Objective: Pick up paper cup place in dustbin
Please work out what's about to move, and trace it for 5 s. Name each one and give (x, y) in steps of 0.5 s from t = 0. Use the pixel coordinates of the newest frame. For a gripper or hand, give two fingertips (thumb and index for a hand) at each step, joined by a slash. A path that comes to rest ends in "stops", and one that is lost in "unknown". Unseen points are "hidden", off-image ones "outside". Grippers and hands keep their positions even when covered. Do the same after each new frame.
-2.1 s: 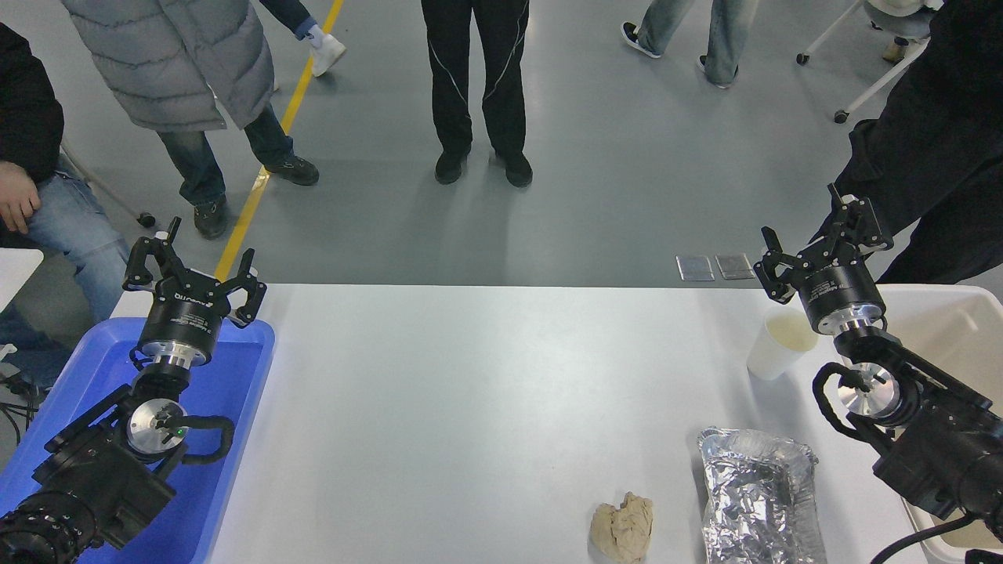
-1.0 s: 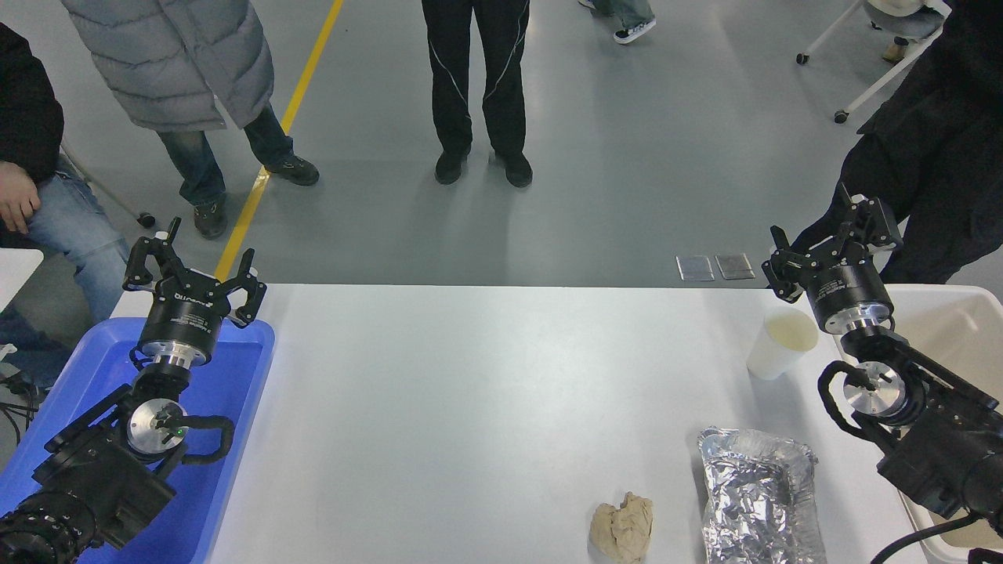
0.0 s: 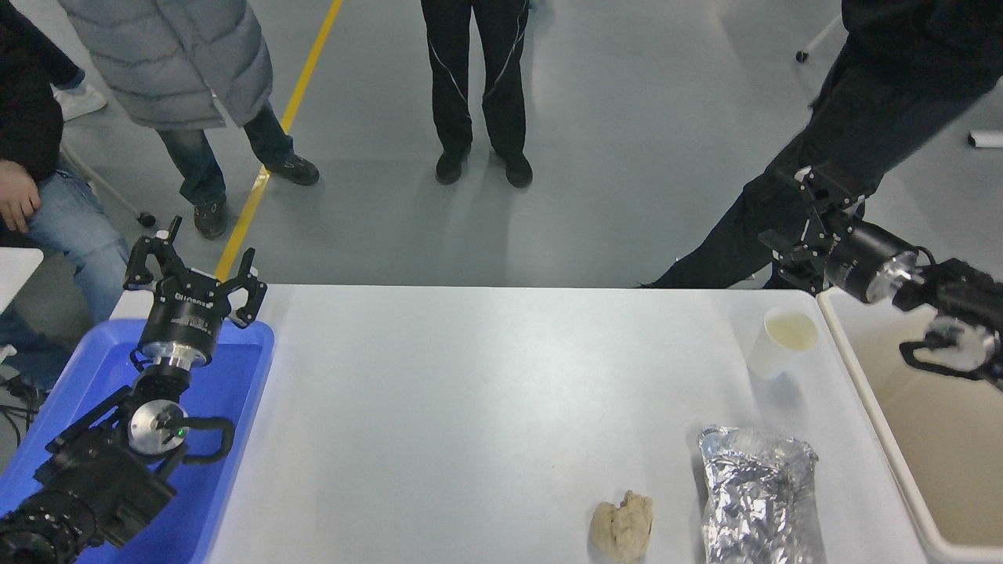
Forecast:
right gripper: (763, 237)/(804, 174) (738, 261)/(730, 214) (740, 254)/(714, 232) (787, 211)/(706, 200) (777, 176)/(700, 152) (784, 181)/(707, 152) (814, 247)/(733, 228) (795, 273)/(748, 259) (791, 312)/(764, 302) (797, 333)/(777, 322) (790, 336)/(778, 325)

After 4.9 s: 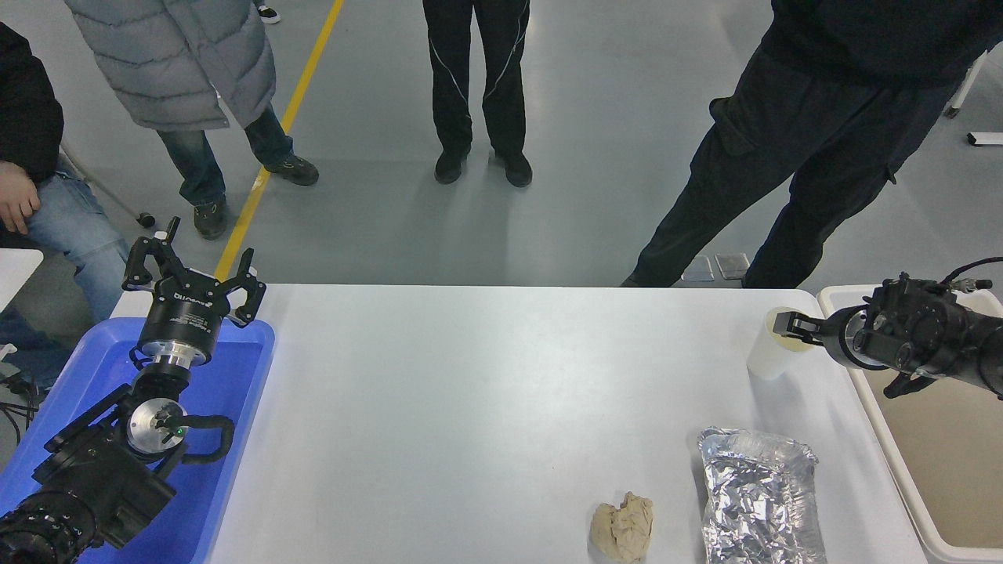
white paper cup: (780, 343) (783, 345) (788, 333) (796, 292) (815, 219) (861, 177) (969, 236) hidden hidden hidden (990, 381)
right gripper: (788, 335)/(776, 324) (796, 340)/(789, 327) (803, 328)/(797, 316) (829, 286)/(824, 277) (860, 206)/(854, 198) (911, 160)/(903, 152) outside outside outside outside outside
human hand: (38, 205)/(25, 232) (38, 205)/(25, 232) (38, 205)/(25, 232) (38, 205)/(25, 232) (35, 207)/(22, 234) outside (31, 190)/(41, 205) (40, 191)/(49, 200) stops

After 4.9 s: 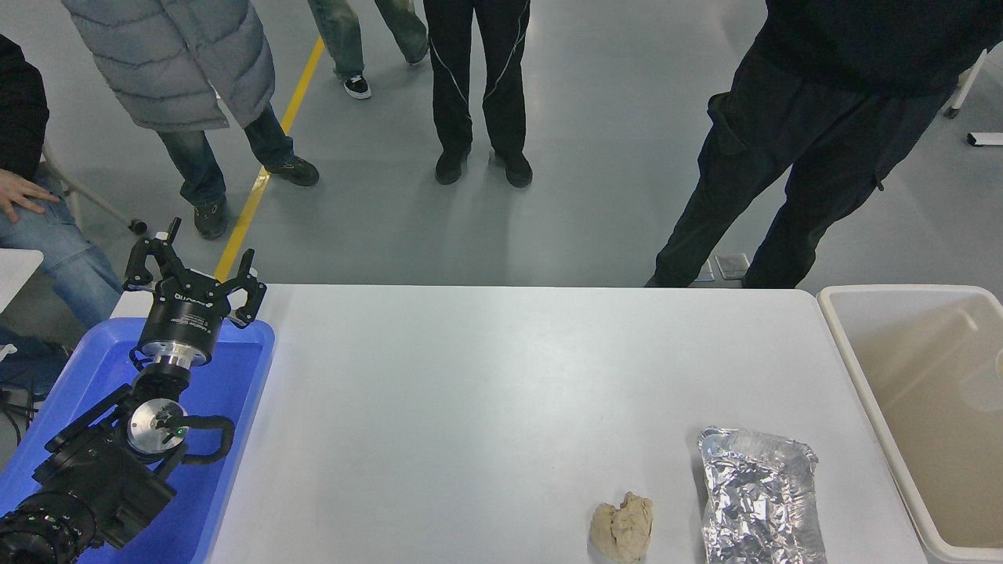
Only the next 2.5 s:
right gripper: outside outside outside (996, 280)/(943, 266) (962, 235)/(871, 194) (827, 235)/(734, 225)

